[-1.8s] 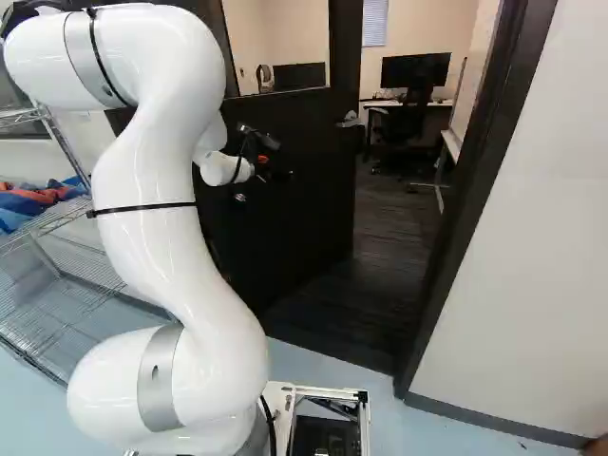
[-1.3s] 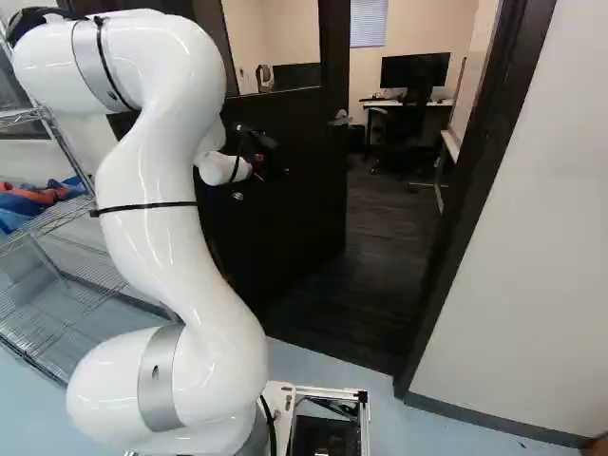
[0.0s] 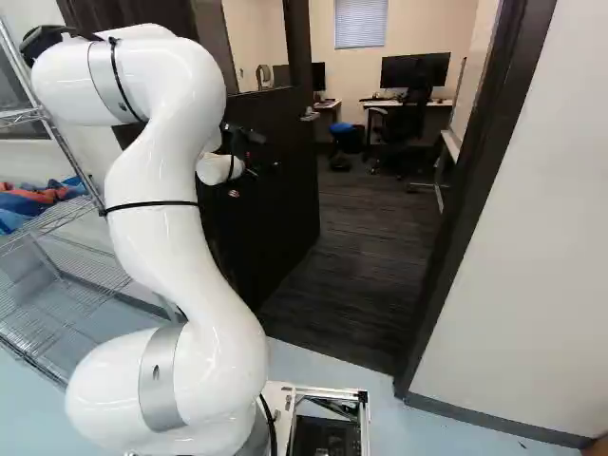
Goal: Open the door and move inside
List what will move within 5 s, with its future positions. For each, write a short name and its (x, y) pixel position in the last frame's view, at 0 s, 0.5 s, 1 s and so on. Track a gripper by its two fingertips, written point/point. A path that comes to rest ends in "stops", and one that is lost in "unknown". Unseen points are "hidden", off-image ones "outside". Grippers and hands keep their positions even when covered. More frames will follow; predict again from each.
dark wooden door with window: (242, 142) (236, 140) (230, 139) (225, 139) stops
black robot gripper: (273, 163)/(278, 167) (267, 161)/(273, 165) (263, 159)/(269, 163) (261, 158)/(267, 162) (265, 159)/(270, 163) (273, 162)/(279, 166) (277, 164)/(283, 168) (280, 166)/(285, 170) (283, 169)/(289, 173) (287, 172)/(293, 176) (291, 176)/(296, 180)

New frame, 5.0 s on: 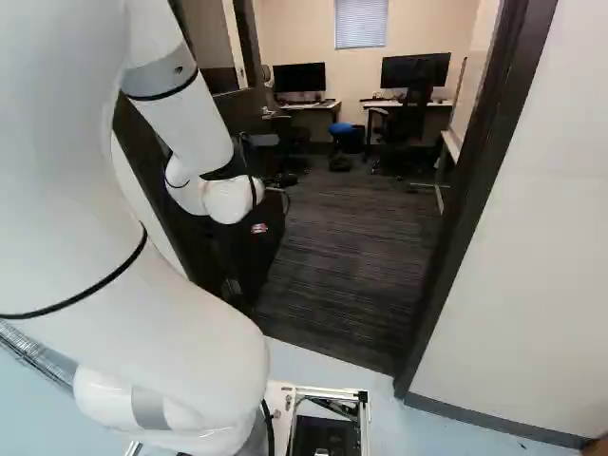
dark wooden door with window: (222, 138) (222, 138) (222, 138) (222, 138) (222, 138) (222, 138) (220, 140) (215, 144) (204, 153) (179, 163) (147, 176)
black robot gripper: (291, 176)/(296, 180) (295, 180)/(300, 183) (297, 190)/(304, 195) (300, 201)/(307, 207) (302, 213)/(309, 219) stops

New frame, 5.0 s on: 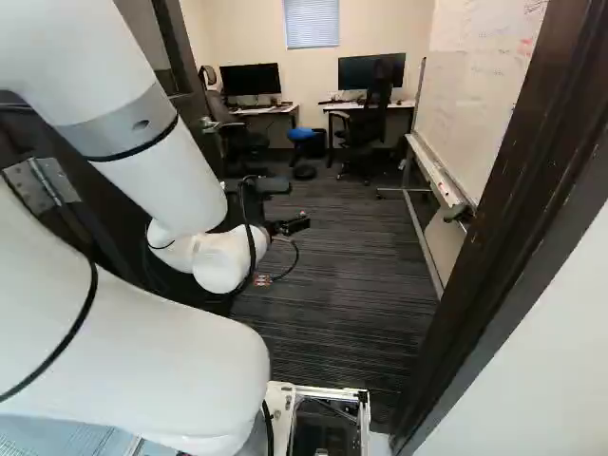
dark wooden door with window: (147, 176) (125, 191) (107, 207) (96, 222) (88, 235) (82, 247) (74, 260) (61, 279) (47, 310) (41, 349) (42, 388)

